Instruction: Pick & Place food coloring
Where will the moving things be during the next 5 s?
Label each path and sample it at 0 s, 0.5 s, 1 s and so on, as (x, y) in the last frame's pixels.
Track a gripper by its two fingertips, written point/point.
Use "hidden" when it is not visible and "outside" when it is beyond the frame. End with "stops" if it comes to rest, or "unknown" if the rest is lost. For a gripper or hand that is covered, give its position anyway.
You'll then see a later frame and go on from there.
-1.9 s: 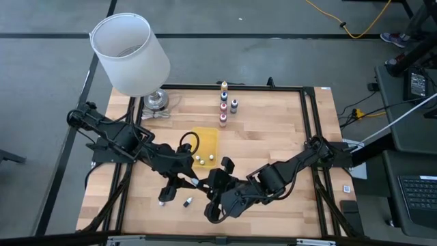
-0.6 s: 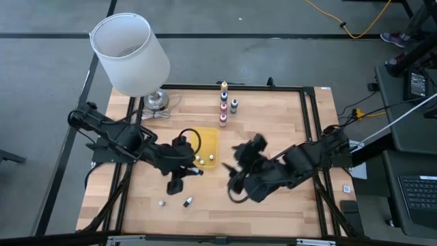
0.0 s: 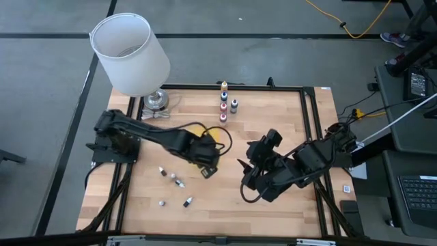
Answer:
robot's left gripper: (204, 157)/(206, 159) (207, 160)/(209, 162) (208, 160)/(210, 162) (208, 160)/(210, 164) (207, 161)/(210, 165) (206, 155)/(212, 162) (201, 148)/(207, 158) (199, 154)/(203, 165) (198, 158)/(201, 169) stops
robot's right gripper: (238, 159)/(248, 144) (239, 160)/(247, 143) (239, 160)/(247, 143) (239, 160)/(247, 143) (239, 160)/(247, 143) (244, 163)/(253, 148) (254, 187)/(266, 180) (271, 197)/(284, 195) (278, 198)/(290, 196) (285, 193)/(297, 191) (286, 197)/(298, 197)

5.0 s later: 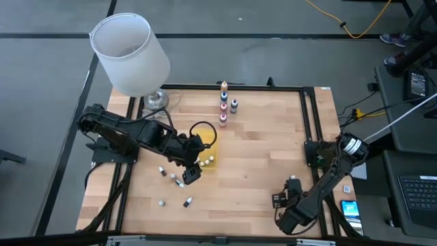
robot's right gripper: (286, 197)/(298, 197) (285, 185)/(298, 185) (286, 177)/(297, 177) (286, 175)/(297, 175) (286, 176)/(297, 177) (286, 178)/(297, 178) (285, 181)/(297, 182) (285, 178)/(296, 178) (286, 177)/(292, 178) (287, 177)/(290, 178) (273, 185)/(277, 184)

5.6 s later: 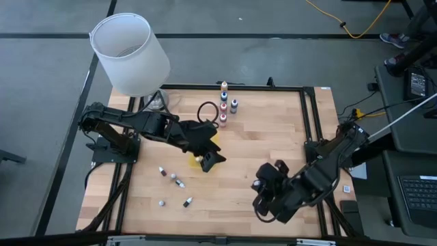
small white-capped food coloring bottle: (256, 183) (249, 164) (240, 153) (233, 131) (225, 124) (220, 124) (219, 126) (226, 121) stops
robot's left gripper: (221, 150)/(225, 159) (226, 159)/(224, 172) (227, 139)/(229, 154) (220, 126)/(226, 141) (216, 116)/(225, 130) (217, 118)/(225, 133) (221, 122)/(228, 138) (221, 122)/(228, 139) (219, 117)/(227, 134) (221, 120)/(226, 128) (222, 121)/(225, 127)
robot's right gripper: (252, 187)/(254, 183) (244, 169)/(245, 164) (235, 158)/(237, 154) (226, 136)/(229, 133) (219, 125)/(222, 122) (213, 126)/(216, 124) (212, 132)/(213, 129) (218, 127)/(219, 124) stops

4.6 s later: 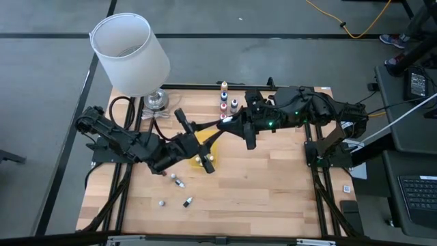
small white-capped food coloring bottle: (225, 120) (225, 118) (224, 119) (224, 118) (224, 118) (221, 121) (215, 125) (208, 130) hidden hidden hidden
robot's left gripper: (221, 121)/(225, 127) (221, 121)/(224, 126) (221, 120)/(223, 125) (220, 119)/(223, 125) (220, 119)/(223, 124) (215, 115)/(220, 121) (189, 106)/(197, 115) (164, 102)/(172, 112) (160, 108)/(168, 118) stops
robot's right gripper: (217, 126)/(218, 123) (217, 122)/(218, 119) (223, 116)/(225, 111) (224, 120)/(226, 114) (225, 118)/(225, 116) (225, 118)/(226, 116) (226, 121)/(227, 118) (212, 128)/(213, 126) (201, 144)/(202, 142) (200, 155)/(201, 153) (203, 157)/(203, 155)

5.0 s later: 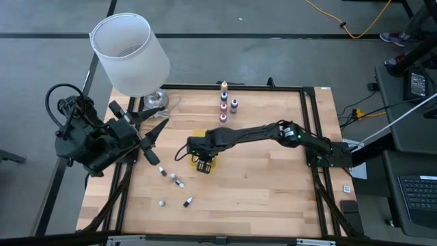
robot's left gripper: (160, 109)/(168, 119) (160, 109)/(168, 119) (160, 109)/(168, 119) (166, 111)/(173, 121) (170, 106)/(177, 116) (169, 105)/(177, 115) (171, 109)/(178, 118) (173, 113)/(179, 122) stops
robot's right gripper: (203, 157)/(203, 155) (202, 158)/(203, 154) (204, 152)/(207, 146) (217, 128)/(222, 122) (251, 128)/(257, 121) (288, 122)/(293, 117) (291, 118)/(294, 115) (274, 136)/(275, 132) (268, 133)/(269, 130) (268, 126)/(270, 123) (275, 121)/(276, 117)

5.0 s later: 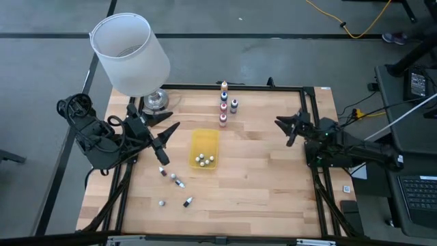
robot's left gripper: (174, 113)/(180, 122) (173, 114)/(179, 123) (174, 115)/(180, 123) (174, 112)/(180, 120) (199, 152)/(201, 165) (185, 171)/(186, 184) (181, 188)/(187, 195) (182, 195)/(188, 202) (184, 198)/(191, 203) (188, 198)/(193, 204) (188, 201)/(191, 205)

